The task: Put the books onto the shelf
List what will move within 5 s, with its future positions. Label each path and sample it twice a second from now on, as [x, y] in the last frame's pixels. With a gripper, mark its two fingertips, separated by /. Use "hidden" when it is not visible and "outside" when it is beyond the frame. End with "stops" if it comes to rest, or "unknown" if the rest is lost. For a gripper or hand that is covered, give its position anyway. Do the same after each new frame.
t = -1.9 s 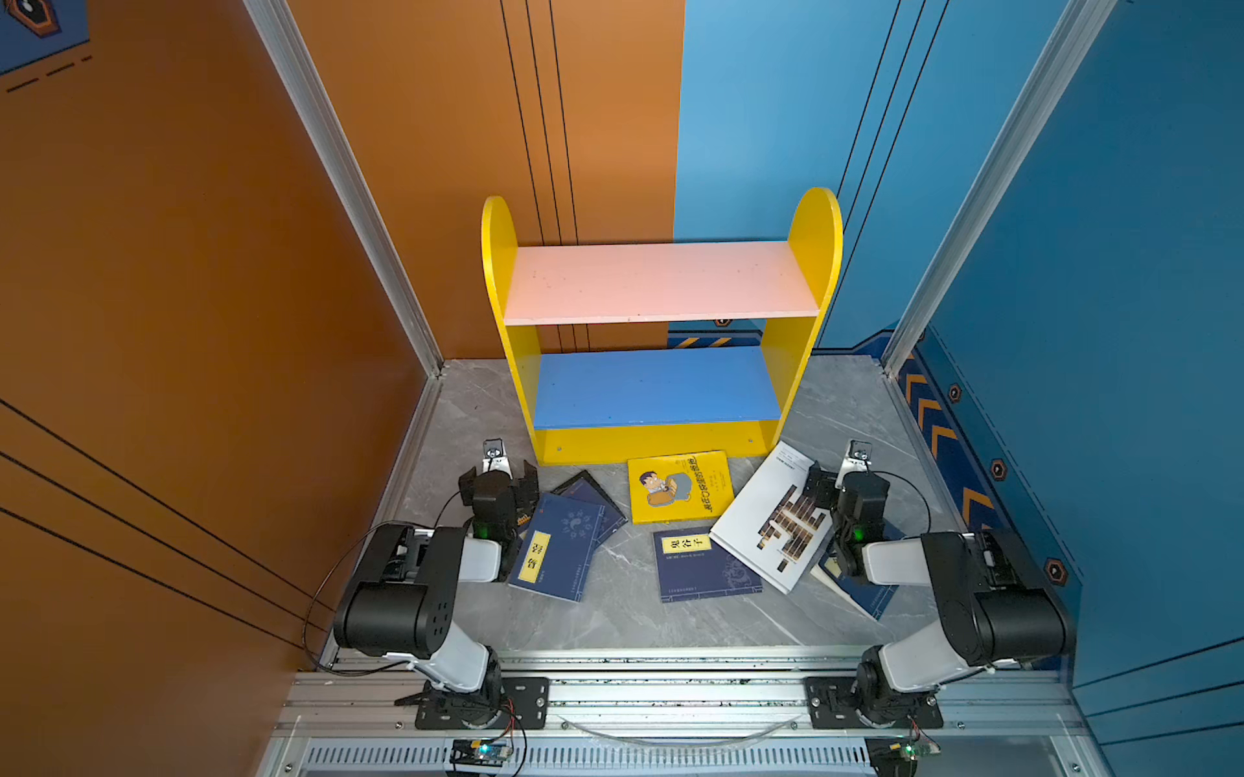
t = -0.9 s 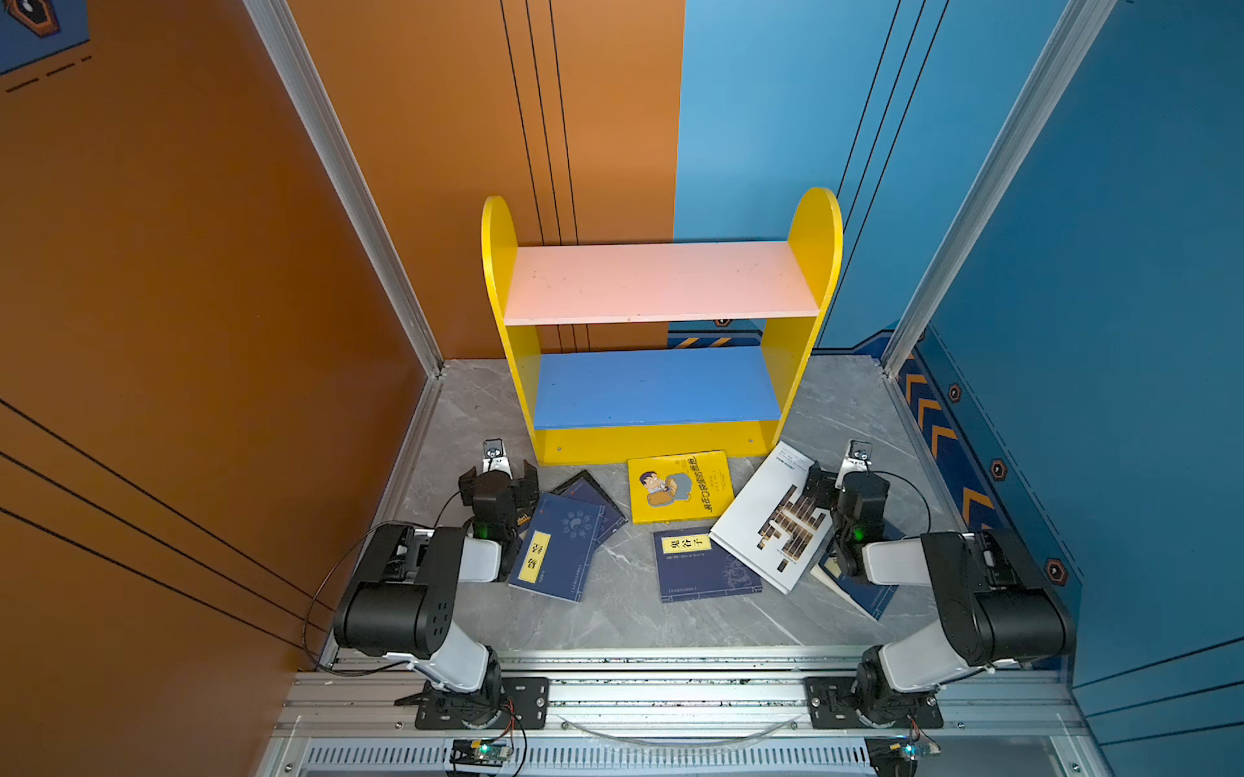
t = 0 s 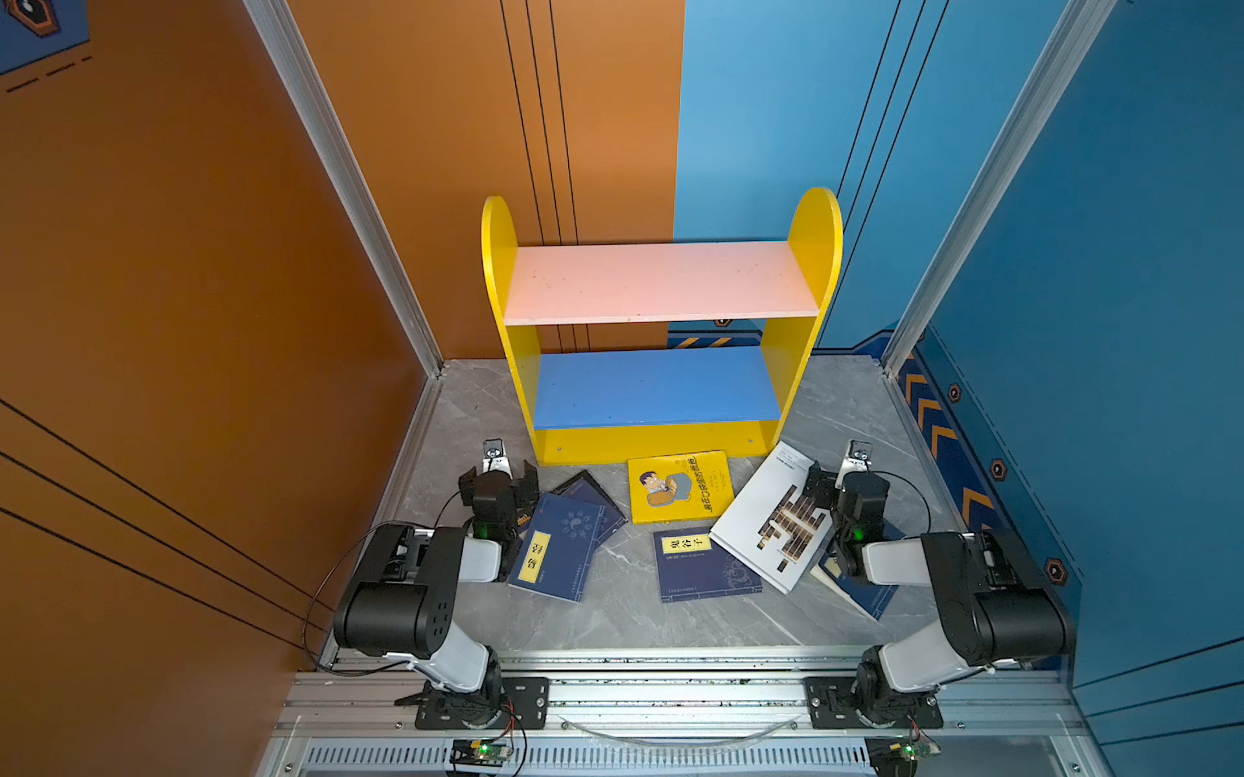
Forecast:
robot's left gripper: [478, 469]/[525, 464] [478, 469]/[525, 464] [469, 438]/[523, 426] [568, 518]/[611, 504] [605, 510]/[649, 500] [653, 523]/[697, 516] [680, 531]/[722, 516] [696, 518]/[739, 507] [713, 503]/[758, 505] [720, 509]/[761, 510] [721, 492]/[756, 484]
robot's right gripper: [817, 464]/[866, 473] [815, 464]/[864, 472] [799, 427]/[851, 431] [696, 524]/[737, 526] [706, 491]/[749, 506] [792, 464]/[832, 491] [792, 460]/[828, 487] [802, 477]/[837, 509] [790, 505]/[825, 539] [780, 503]/[812, 538] [780, 490]/[800, 527]

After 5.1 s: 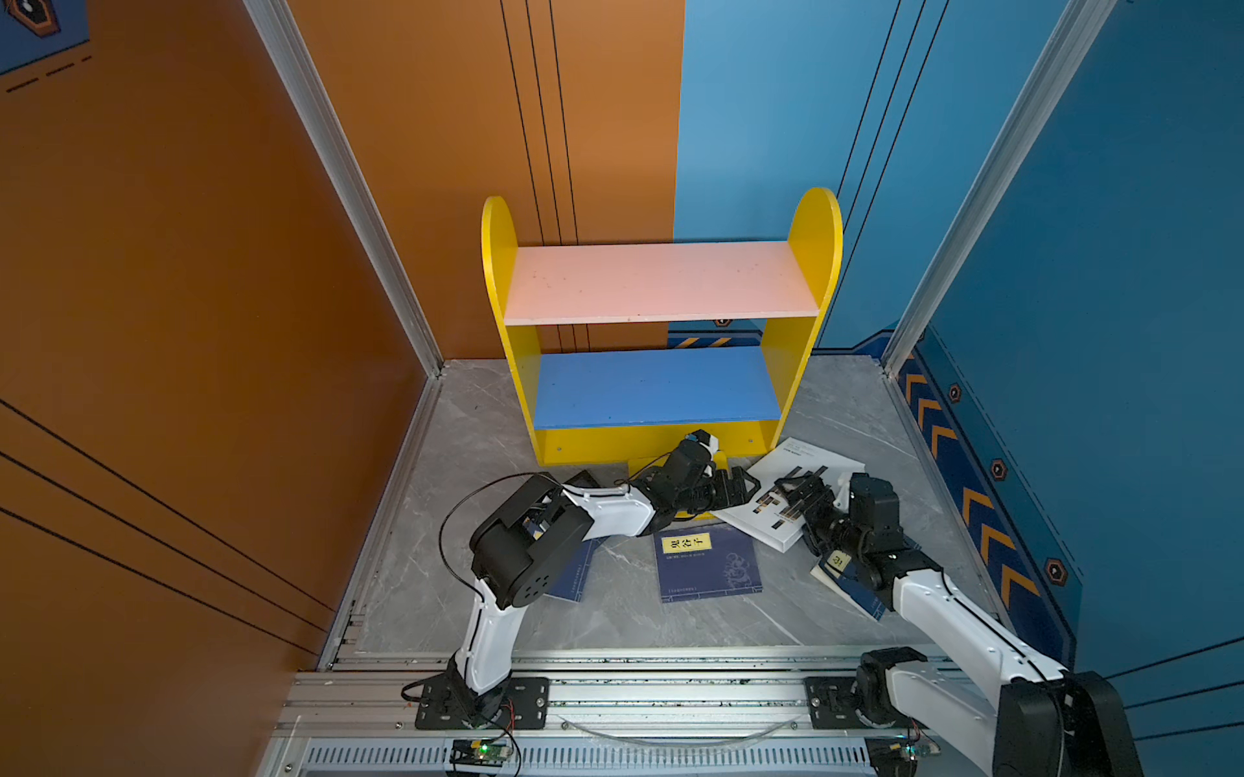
large white book: [787, 493] [789, 491] [791, 486] [814, 458] [793, 443] [741, 433] [707, 427] [678, 407] [686, 384] stops
robot's left gripper: [726, 494]/[760, 486] [726, 498]/[756, 487] [714, 496]/[743, 484] [685, 490]/[713, 473] [653, 489]/[676, 469] [654, 495]/[671, 472] [644, 473]/[649, 457] [624, 438]/[624, 430] [634, 399]/[636, 390] [629, 396]/[635, 387] [621, 400]/[630, 389]
robot's right gripper: [777, 482]/[793, 518] [782, 489]/[791, 512] [790, 497]/[794, 506] [816, 479]/[818, 488] [780, 468]/[782, 475] [718, 462]/[720, 467] [688, 453]/[690, 460] [666, 424]/[670, 446] [735, 390]/[755, 421] [721, 377]/[752, 398] [725, 393]/[764, 410]

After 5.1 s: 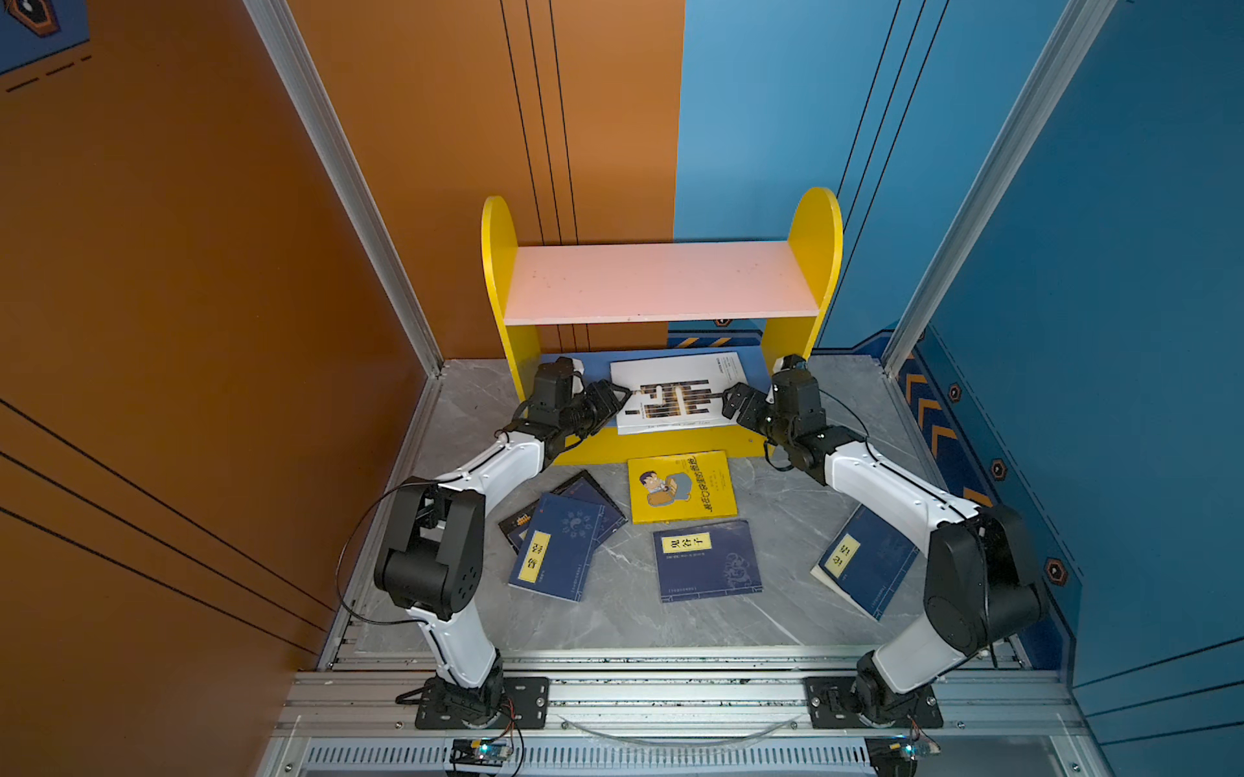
robot's left gripper: [615, 407]/[631, 392] [603, 418]/[634, 402] [606, 425]/[637, 410] [606, 417]/[637, 403] [591, 419]/[629, 402] [589, 418]/[628, 404] [599, 443]/[641, 437] [625, 531]/[668, 539] [639, 558]/[672, 565] [656, 552]/[679, 556] [661, 539]/[674, 541]
robot's right gripper: [725, 393]/[763, 411] [714, 403]/[751, 418] [704, 402]/[741, 415] [699, 395]/[736, 408] [698, 394]/[735, 407] [698, 394]/[735, 407] [704, 412]/[747, 421] [711, 510]/[755, 520] [712, 537]/[754, 551] stops

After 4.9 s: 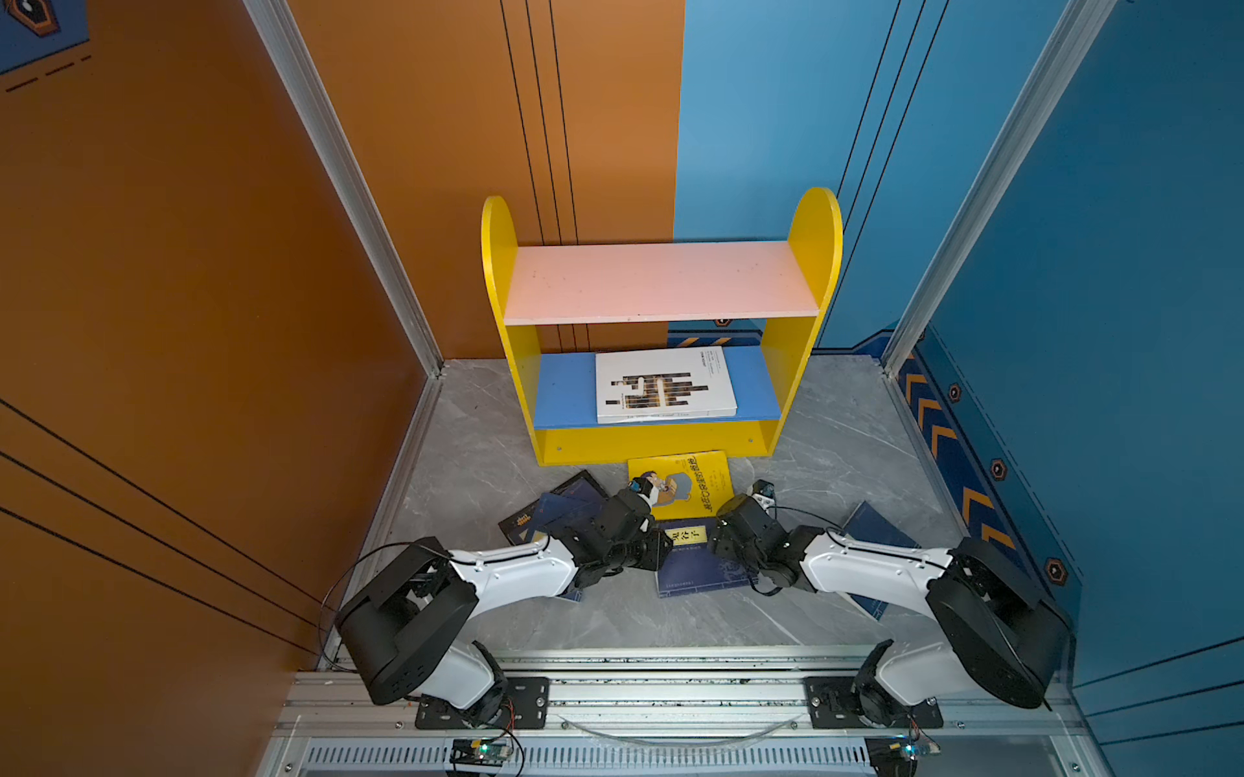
navy book with yellow label: [704, 556] [708, 554] [710, 548] [724, 523] [743, 497] [743, 507] [742, 530] [759, 509] [733, 461] [707, 413] [688, 379]
robot's left gripper: [659, 544]/[673, 546] [671, 534]/[676, 534] [671, 524]/[672, 523] [693, 484]/[694, 484] [700, 477]/[701, 476] [700, 485]/[701, 484] [677, 511]/[693, 497] [623, 471]/[656, 455] [626, 451]/[649, 440] [645, 451]/[661, 435] [664, 432]/[669, 425]
robot's right gripper: [712, 533]/[748, 545] [710, 531]/[746, 544] [735, 520]/[771, 545] [752, 521]/[769, 557] [766, 512]/[770, 548] [763, 516]/[768, 549] [771, 526]/[772, 535] [798, 511]/[799, 515] [758, 435]/[758, 438] [739, 389]/[739, 392] [725, 384]/[724, 387]

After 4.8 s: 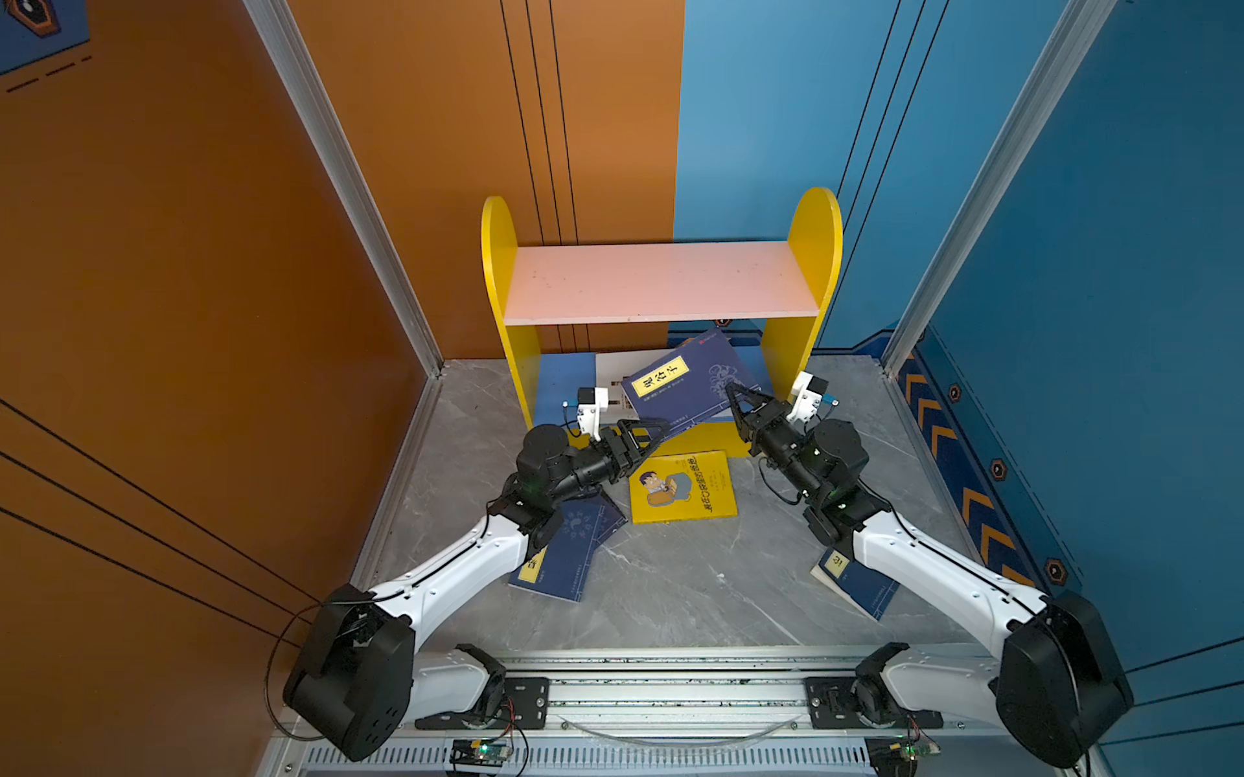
navy book with yellow label: [692, 385] [681, 371] [674, 359] [682, 362] [687, 373] [688, 375] stops
robot's left gripper: [660, 439]/[669, 426] [663, 419]/[664, 417] [654, 396]/[655, 394] [660, 389]/[662, 387] [663, 400]/[664, 398] [663, 399]/[665, 397] [660, 400]/[662, 398] [653, 400]/[658, 393] [647, 400]/[654, 390] [647, 401]/[650, 397] [647, 400]/[648, 398]

